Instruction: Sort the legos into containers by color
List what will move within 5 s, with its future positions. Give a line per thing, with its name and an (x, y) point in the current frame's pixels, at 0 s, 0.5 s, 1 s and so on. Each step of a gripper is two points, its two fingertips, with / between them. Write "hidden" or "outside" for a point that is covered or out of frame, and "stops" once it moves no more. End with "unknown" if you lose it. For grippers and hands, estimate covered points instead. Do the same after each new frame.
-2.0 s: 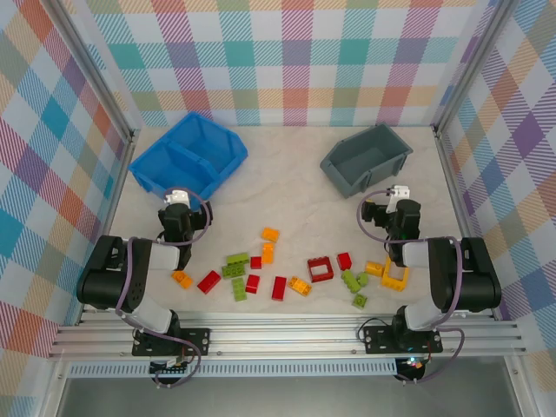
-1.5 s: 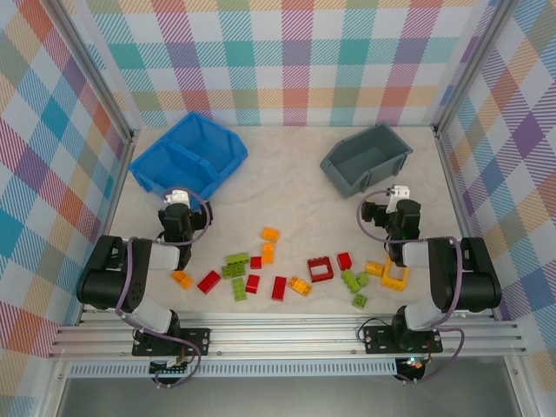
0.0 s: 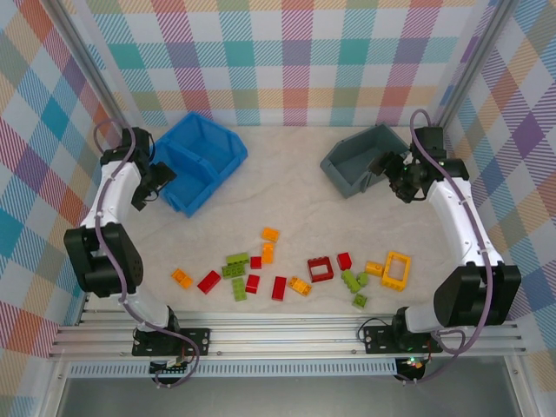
blue two-compartment bin: (189, 162) (189, 162) (215, 175) (238, 182) (248, 179) (256, 177) stops
grey bin: (367, 160) (367, 160) (367, 160) (367, 161) (348, 169) (333, 176) stops
robot's left gripper: (145, 202)/(167, 182) (162, 200)/(169, 194) (171, 199)/(174, 198) (190, 198)/(193, 198) (195, 187)/(198, 186) (209, 185)/(212, 185) (210, 185)/(213, 185) (201, 179)/(217, 178) (245, 199)/(267, 198) (298, 258)/(317, 262) (308, 259)/(327, 263)
robot's right gripper: (374, 170)/(393, 188) (373, 169)/(392, 186) (379, 162)/(398, 178) (376, 168)/(386, 176) (374, 173)/(377, 174) (352, 173)/(355, 173) (349, 175)/(352, 175) (350, 167)/(367, 170) (385, 216)/(402, 225) (379, 246)/(393, 254) (383, 256)/(393, 262)

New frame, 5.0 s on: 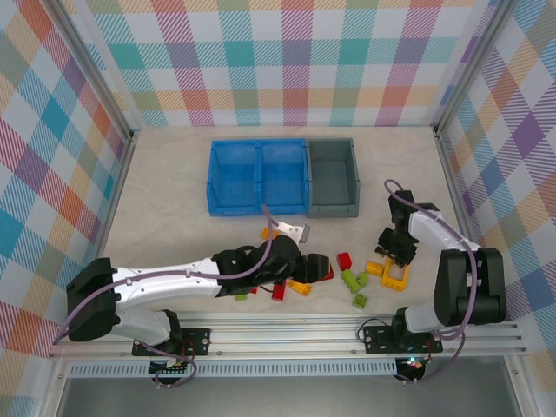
yellow window-frame lego: (396, 271) (396, 263) (369, 217) (341, 178) (336, 173) stops
red window-frame lego: (320, 269) (320, 269) (320, 269) (320, 269) (320, 269) (320, 269) (320, 269) (320, 269) (317, 267) (277, 224) (240, 178)
robot's left gripper: (308, 259)/(327, 263) (311, 260)/(330, 264) (296, 229)/(319, 232) (281, 192)/(304, 191) (284, 191)/(307, 191) (277, 199)/(300, 198) (289, 244)/(306, 242) (301, 268)/(311, 266) (308, 268)/(309, 268) (276, 222)/(276, 222) (219, 175)/(219, 175)
robot's right gripper: (383, 255)/(393, 262) (385, 255)/(388, 257) (361, 198)/(364, 199) (326, 166)/(328, 166) (327, 164)/(329, 164) (323, 165)/(332, 165) (335, 163)/(350, 164) (349, 247)/(362, 250) (348, 253)/(360, 257) (321, 250)/(332, 249) (264, 215)/(278, 211)

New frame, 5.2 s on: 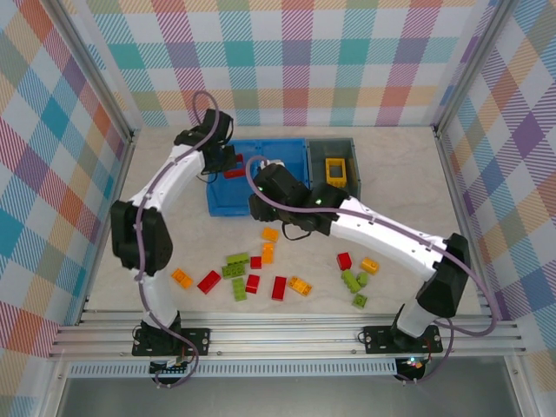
red window-frame lego: (233, 166) (243, 173) stops
small green square lego: (360, 301) (360, 301) (360, 301) (360, 301) (360, 301) (359, 300) (357, 300) hidden hidden (277, 199) (277, 199)
robot's left gripper: (223, 165)/(223, 165) (235, 172)/(235, 172) (232, 169)/(240, 168) (226, 166)/(243, 163) (272, 252)/(291, 255) (288, 271)/(306, 276) (293, 280)/(311, 286) (275, 266)/(294, 271) (226, 233)/(250, 233) (219, 237)/(243, 236) (203, 261)/(225, 255)
robot's right gripper: (255, 203)/(269, 200) (241, 196)/(255, 193) (245, 202)/(260, 200) (305, 229)/(324, 230) (338, 278)/(360, 281) (351, 299)/(373, 307) (350, 296)/(364, 304) (333, 281)/(343, 284) (278, 200)/(287, 202) (275, 194)/(286, 195) (271, 186)/(288, 186)

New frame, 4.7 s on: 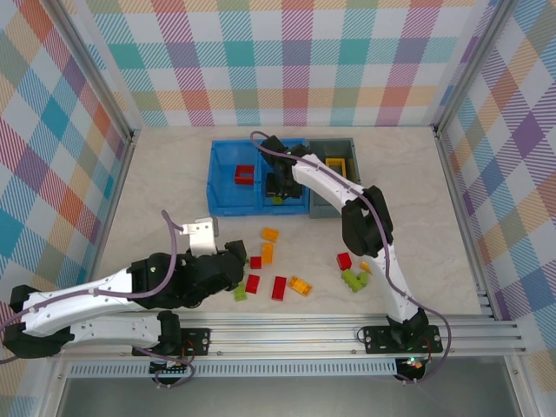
red rectangular lego: hidden hidden hidden (208, 281) (207, 282) hidden hidden hidden hidden hidden (224, 191)
robot's left gripper: (214, 245)/(237, 242) (194, 280)/(219, 273) (194, 292)/(218, 270) (201, 290)/(219, 268) (201, 291)/(216, 274) (207, 255)/(222, 241) (218, 197)/(234, 186) (224, 188)/(234, 173) (224, 180)/(232, 160) (218, 178)/(228, 153) (150, 226)/(170, 200)
robot's right gripper: (272, 194)/(288, 195) (268, 206)/(287, 203) (270, 262)/(288, 255) (259, 278)/(275, 266) (259, 278)/(275, 266) (261, 268)/(278, 257) (254, 223)/(273, 218) (249, 208)/(267, 206) (257, 214)/(275, 212) (260, 223)/(277, 220) (198, 294)/(213, 277)

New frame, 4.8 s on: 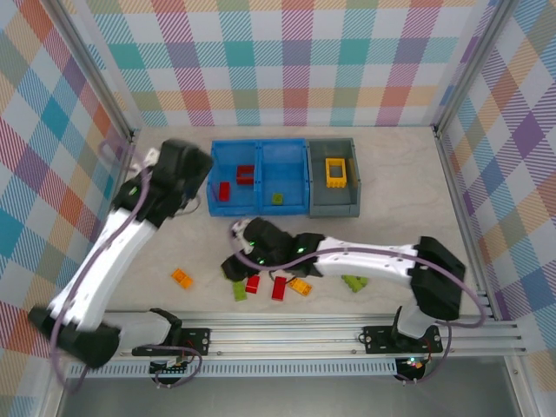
orange rounded lego: (182, 278) hidden hidden hidden (300, 188) (314, 180) (327, 173) (318, 179) stops
robot's left gripper: (183, 187)/(200, 160) (120, 264)/(134, 244) (114, 286)/(127, 266) (125, 287)/(140, 266) (210, 229)/(227, 214) (296, 216)/(321, 213) (299, 214)/(325, 212) (285, 220)/(310, 218) (261, 239)/(286, 237) (215, 256)/(244, 248) (221, 262)/(250, 253)
robot's right gripper: (225, 268)/(241, 257) (178, 299)/(195, 281) (173, 287)/(188, 272) (183, 283)/(191, 275) (266, 215)/(277, 212) (328, 172)/(337, 174) (318, 166)/(327, 169) (317, 167)/(329, 171) (335, 143)/(350, 145) (303, 250)/(319, 246) (289, 263)/(306, 257)

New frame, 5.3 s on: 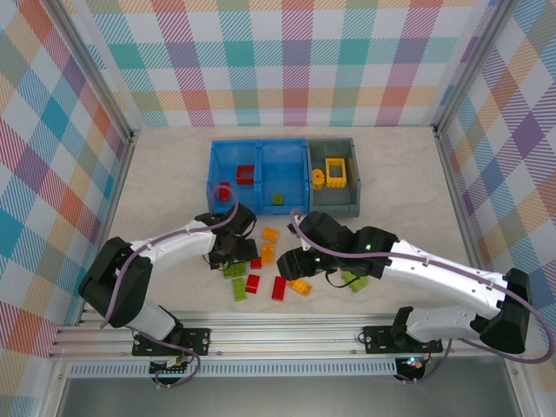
green rectangular lego: (237, 259) (235, 258) hidden hidden hidden (281, 185) stops
robot's left gripper: (224, 262)/(249, 257) (227, 257)/(245, 254) (249, 209)/(267, 205) (275, 175)/(293, 174) (271, 185)/(289, 184) (272, 180)/(293, 179) (290, 193)/(316, 194) (301, 253)/(327, 261) (289, 240)/(315, 246) (277, 227)/(305, 231) (280, 227)/(308, 231)
robot's right gripper: (281, 267)/(298, 261) (280, 268)/(297, 261) (294, 239)/(313, 234) (293, 213)/(313, 213) (295, 211)/(315, 212) (318, 214)/(338, 218) (361, 245)/(382, 260) (357, 256)/(376, 269) (361, 258)/(373, 265) (331, 186)/(344, 190) (325, 190)/(342, 195)

